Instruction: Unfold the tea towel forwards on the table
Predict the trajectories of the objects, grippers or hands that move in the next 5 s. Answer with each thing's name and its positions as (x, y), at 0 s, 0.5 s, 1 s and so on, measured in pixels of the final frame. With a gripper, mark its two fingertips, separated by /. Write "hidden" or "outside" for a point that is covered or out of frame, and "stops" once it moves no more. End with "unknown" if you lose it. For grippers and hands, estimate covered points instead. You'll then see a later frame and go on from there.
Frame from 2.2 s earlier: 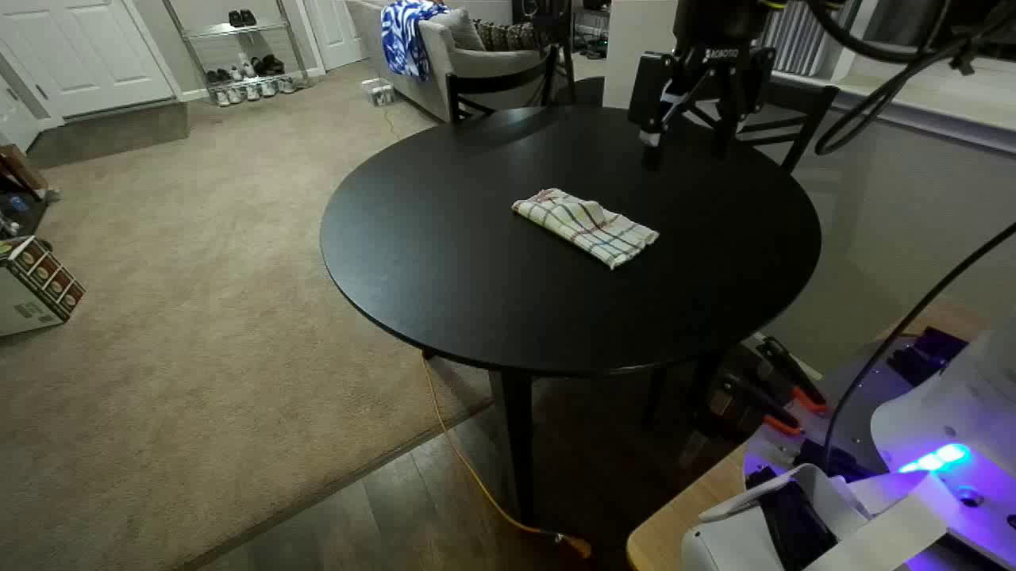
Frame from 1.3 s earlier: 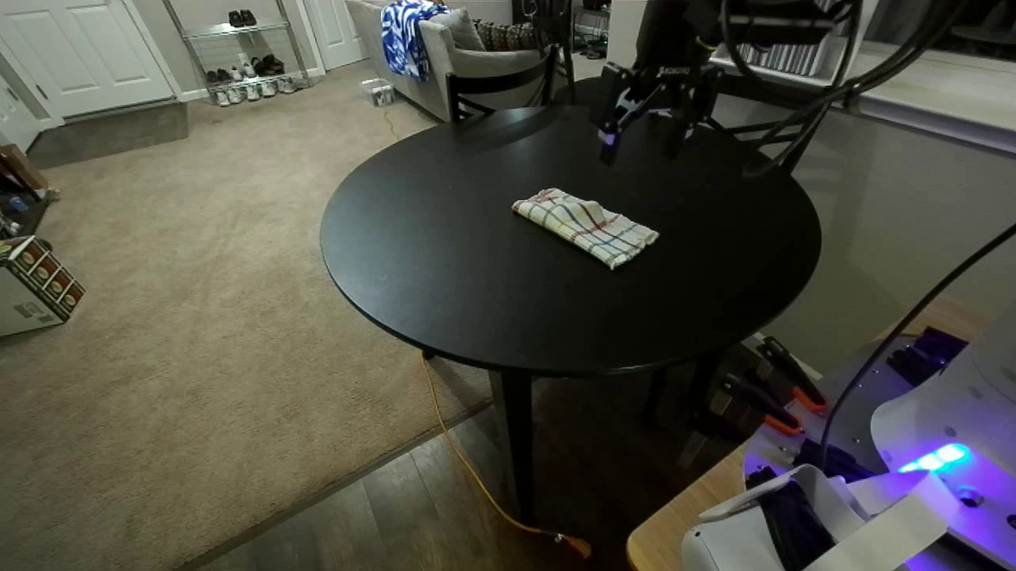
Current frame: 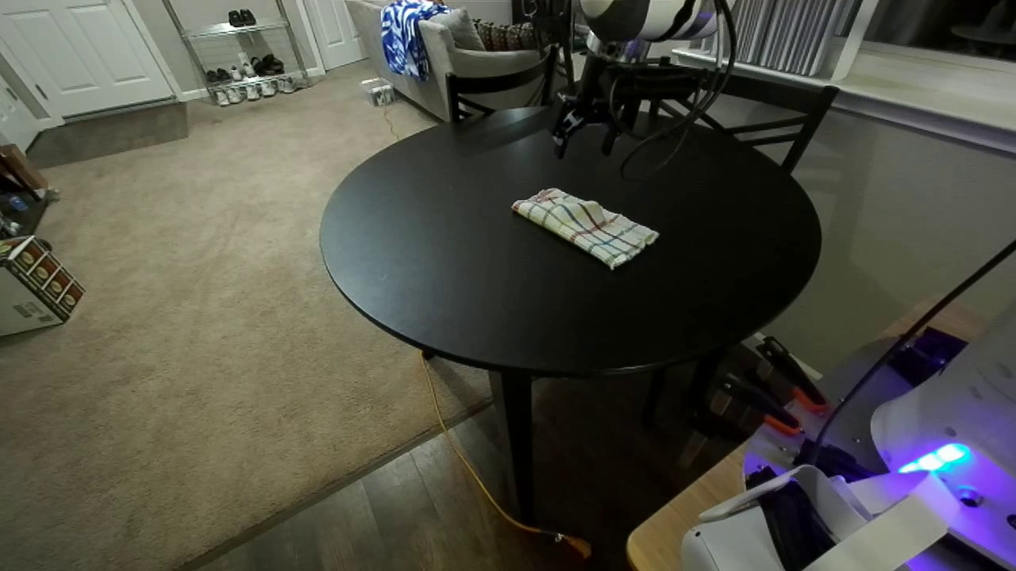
gripper: (602, 154)/(560, 157) (594, 156)/(552, 157) (593, 157)/(551, 157) (586, 161)/(546, 162) (595, 170)/(558, 173) (606, 179)/(567, 182) (601, 191)/(562, 194) (607, 202)/(568, 203) (603, 203)/(564, 200) (600, 204)/(560, 198) (602, 211)/(564, 207)

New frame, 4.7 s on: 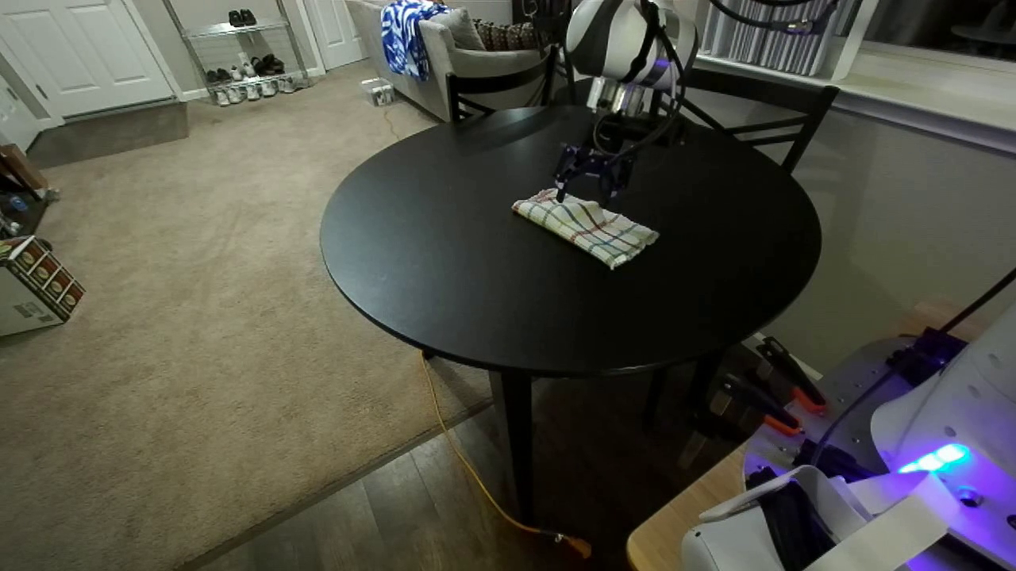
gripper: (601, 208)/(561, 202) (601, 209)/(563, 206) (598, 204)/(563, 201) (587, 208)/(570, 207) (578, 201)/(578, 201) (568, 189)/(567, 189) (538, 215)/(537, 215) (520, 247)/(519, 247) (528, 251)/(516, 255) (537, 245)/(506, 254) (533, 238)/(495, 249)

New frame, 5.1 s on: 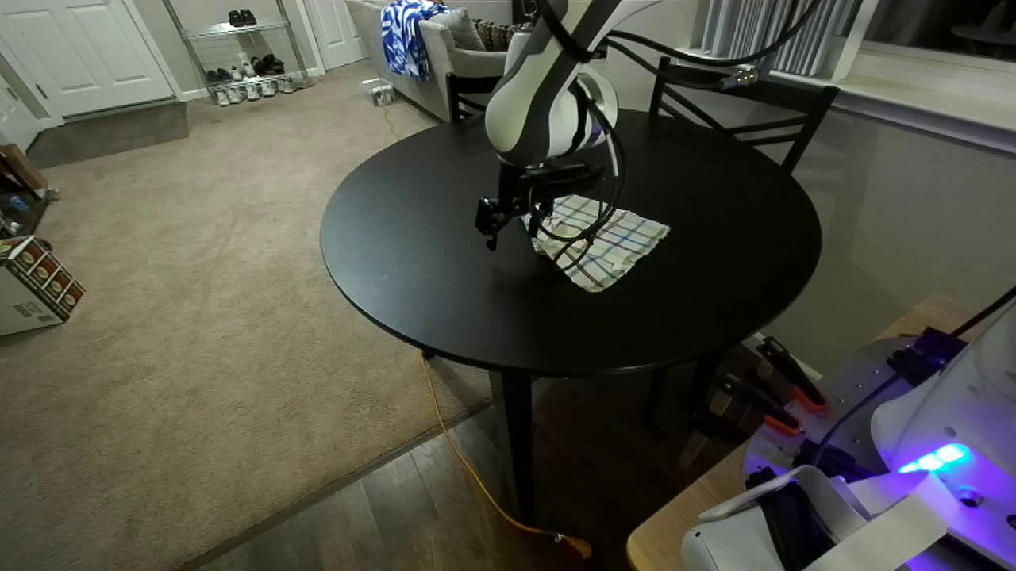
gripper: (531, 237)/(493, 248) (532, 211)/(495, 222) (554, 195)/(517, 204) (563, 204)/(525, 212) (563, 211)/(525, 220) (552, 221)/(531, 226) (542, 223)/(540, 223) (541, 195)/(541, 195) (556, 188)/(543, 194) (563, 197)/(531, 207) (558, 191)/(518, 191)

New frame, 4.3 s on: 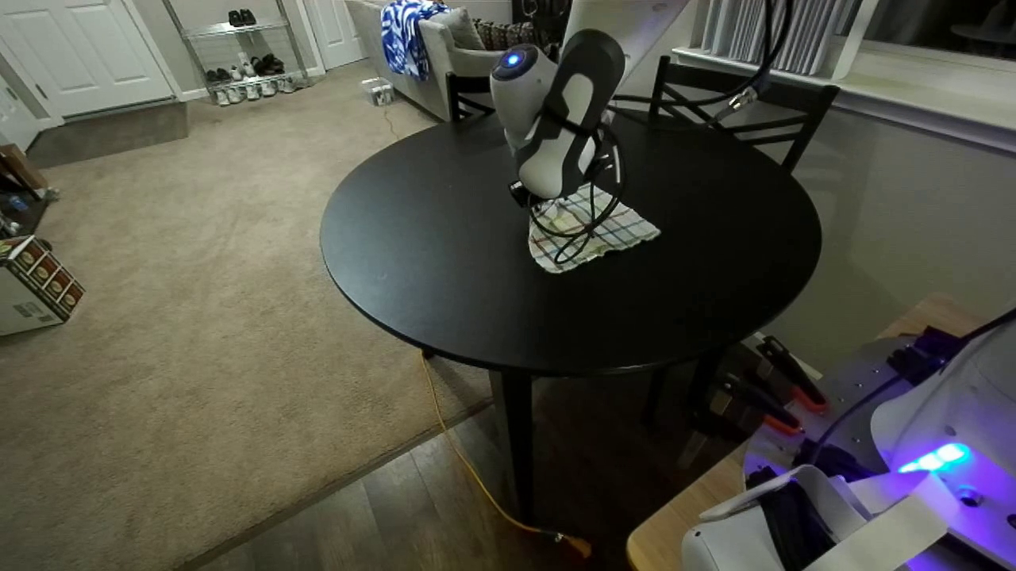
gripper: (563, 198)/(538, 209) (559, 191)/(518, 195) (566, 190)/(526, 186) (576, 186)/(537, 180) (582, 181)/(544, 175) (590, 174)/(553, 168) (597, 172)/(559, 169) (599, 185)/(561, 186) (595, 192)/(557, 197) (589, 195)/(550, 200) (569, 202)/(530, 208)

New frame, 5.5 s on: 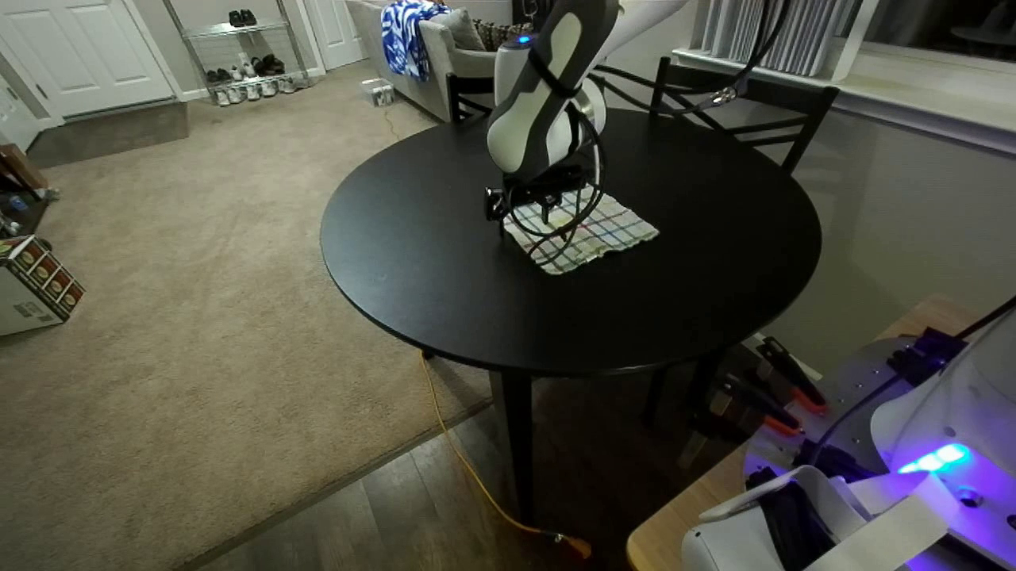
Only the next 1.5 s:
gripper: (543, 222)/(503, 231) (548, 219)/(508, 228) (560, 211)/(518, 219) (578, 203)/(532, 210)

